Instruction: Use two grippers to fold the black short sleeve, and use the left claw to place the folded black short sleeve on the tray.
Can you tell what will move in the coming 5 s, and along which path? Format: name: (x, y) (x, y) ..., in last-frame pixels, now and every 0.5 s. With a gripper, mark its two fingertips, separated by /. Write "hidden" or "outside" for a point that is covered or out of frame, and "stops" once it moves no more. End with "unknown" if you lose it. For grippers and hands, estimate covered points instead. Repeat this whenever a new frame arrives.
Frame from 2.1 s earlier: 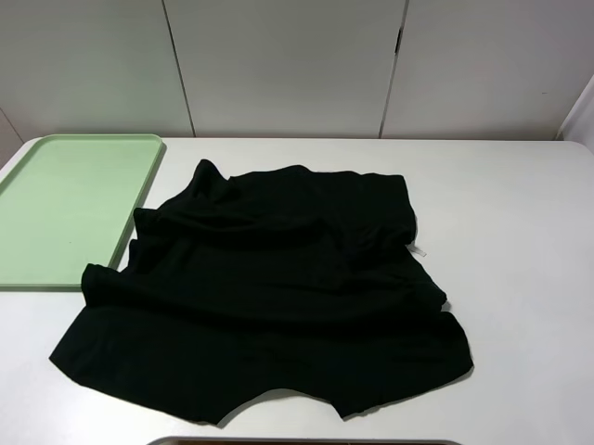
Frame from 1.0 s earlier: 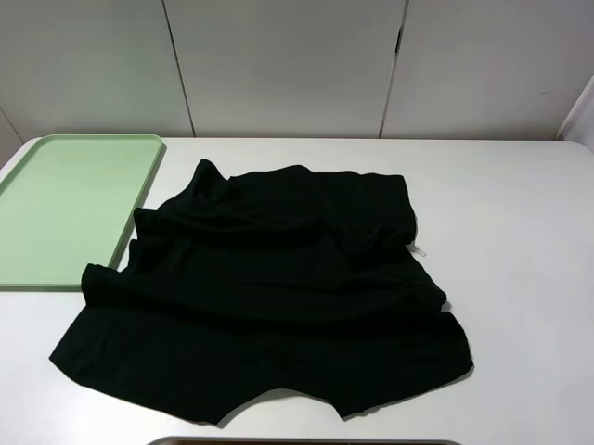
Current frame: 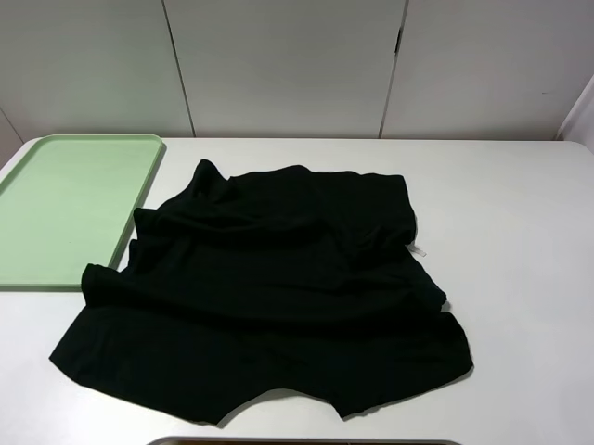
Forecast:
left gripper: outside outside (48, 311)/(66, 291) (78, 300)/(93, 280) (78, 300)/(94, 281) (78, 300)/(94, 281) (81, 298)/(96, 280) (98, 301)/(114, 283) (115, 301)/(134, 283) (107, 295)/(125, 274) (102, 315)/(115, 280)
right gripper: outside outside (500, 317)/(488, 298) (439, 342)/(427, 328) (424, 361)/(414, 344) (436, 355)/(417, 317) (435, 366)/(418, 325) (429, 374)/(416, 329) (428, 373)/(416, 331) (425, 372)/(417, 341) (423, 372)/(419, 360)

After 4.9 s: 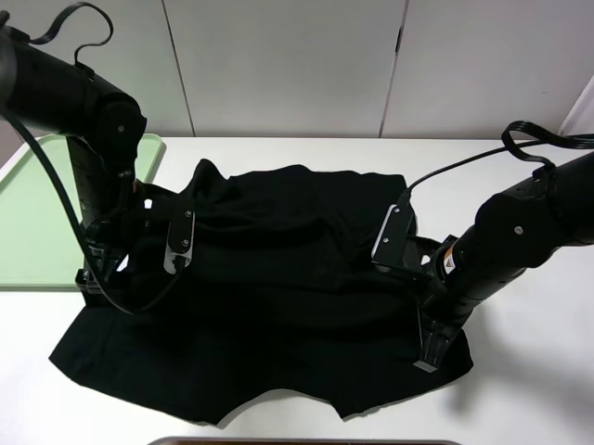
black short-sleeve shirt: (269, 297) (269, 297) (269, 294) (282, 252) (304, 151) (314, 195) (316, 251) (316, 264) (316, 288) (317, 317) (316, 326)
left gripper: (98, 312)/(113, 277) (111, 321)/(120, 289) (111, 310)/(116, 301) (112, 239)/(117, 233) (58, 104)/(63, 97) outside (131, 178)/(137, 173) (133, 199)/(139, 195) (126, 233)/(132, 230) (112, 284)/(118, 281) (117, 305)/(123, 302)
right gripper: (423, 372)/(419, 360) (423, 372)/(419, 362) (429, 361)/(425, 352) (449, 324)/(445, 316) outside outside (477, 159)/(473, 153) (472, 182)/(468, 176) (476, 230)/(472, 223) (496, 294)/(492, 288) (517, 318)/(511, 313)

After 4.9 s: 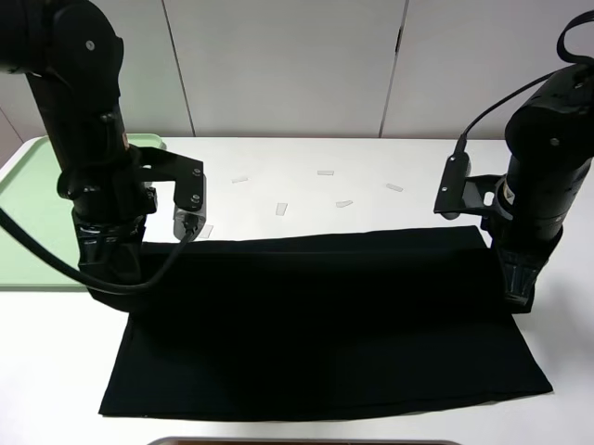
left gripper: (118, 304)/(123, 300) (115, 310)/(123, 306) (112, 316)/(123, 312) (110, 319)/(126, 310) (114, 317)/(135, 306) outside outside outside outside outside outside
right gripper: (517, 310)/(512, 305) (517, 344)/(507, 337) (516, 378)/(501, 370) (501, 315)/(485, 305) (500, 245)/(485, 231) (501, 210)/(487, 192) (500, 182)/(487, 161) (494, 178)/(481, 156) (476, 178)/(465, 155) (452, 182)/(443, 157) (425, 232)/(411, 214)

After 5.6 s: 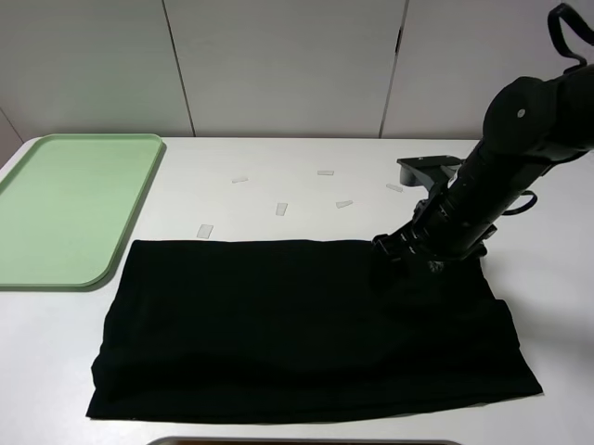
right gripper: (394, 295)/(372, 286) (410, 355)/(371, 342) (424, 371)/(383, 360) (437, 357)/(396, 348) (451, 338)/(409, 330) (465, 320)/(421, 312) (479, 312)/(430, 304) (504, 306)/(443, 295) (527, 302)/(461, 291) (519, 309)/(457, 296) (495, 309)/(439, 299)

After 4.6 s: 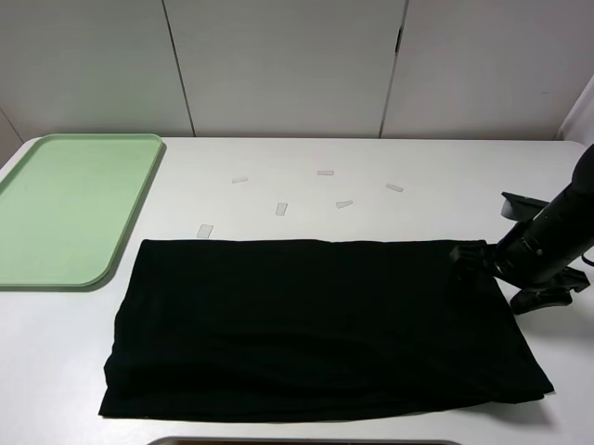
black short-sleeve shirt: (317, 329) (316, 329) (314, 329) (341, 326) (371, 317) (353, 316) (336, 314) (323, 314) (316, 318) (305, 321) (304, 321)
right gripper: (513, 311)/(453, 299) (488, 309)/(433, 299) (454, 306)/(435, 300) (477, 296)/(467, 292) (496, 276)/(487, 272) (455, 279)/(446, 275) (414, 281)/(405, 277) (380, 285)/(363, 279) (360, 290)/(321, 282) (341, 292)/(294, 281) (371, 277)/(337, 266)

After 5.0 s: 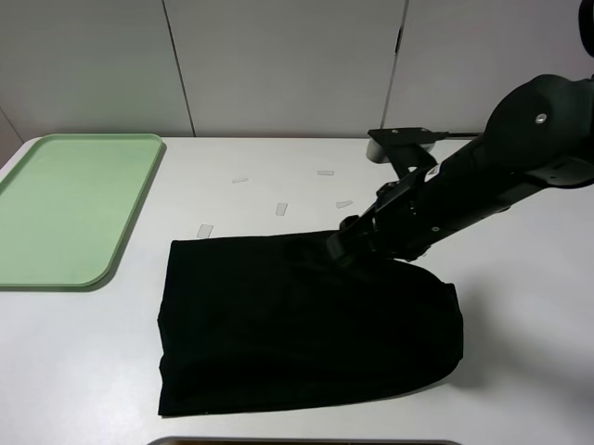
black short-sleeve shirt: (304, 321) (309, 319) (323, 317) (317, 318) (312, 320) (309, 322) stops
right gripper: (371, 277)/(337, 266) (435, 263)/(409, 261) (479, 252)/(454, 251) (483, 238)/(455, 239) (468, 268)/(444, 266) (421, 293)/(399, 290) (372, 309)/(350, 302) (332, 311)/(310, 303) (314, 302)/(289, 297) (339, 300)/(311, 291) (357, 308)/(329, 295)

